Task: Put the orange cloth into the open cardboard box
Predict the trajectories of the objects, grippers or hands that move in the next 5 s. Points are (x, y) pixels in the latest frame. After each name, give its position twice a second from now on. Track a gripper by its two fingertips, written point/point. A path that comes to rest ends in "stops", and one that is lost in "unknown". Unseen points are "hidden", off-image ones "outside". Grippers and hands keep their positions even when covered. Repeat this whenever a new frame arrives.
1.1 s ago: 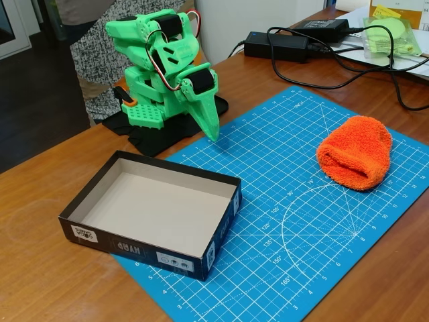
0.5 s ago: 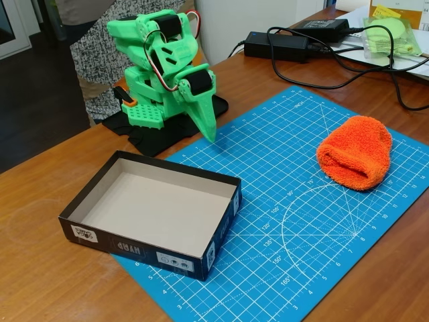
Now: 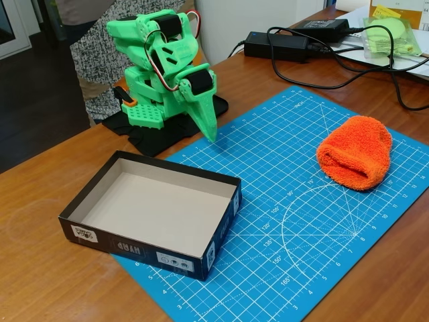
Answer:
orange cloth: (355, 153) (355, 153) (355, 153) (355, 153) (352, 156) (347, 159) (263, 157) (160, 154) (155, 181) (147, 205) (146, 206)
gripper: (214, 140)/(214, 140) (223, 134)/(223, 134) (260, 78)/(276, 67) (310, 130)/(353, 138) (347, 151)/(391, 159) (343, 160)/(345, 160) (289, 77)/(291, 76) (156, 146)/(156, 147) (160, 174)/(160, 175) (143, 198)/(140, 212) (156, 156)/(154, 172)

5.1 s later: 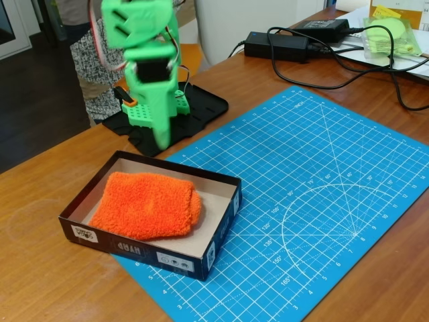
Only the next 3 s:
gripper: (160, 142)/(160, 154) (229, 62)/(229, 61) (231, 117)/(231, 117) (223, 135)/(223, 135) stops

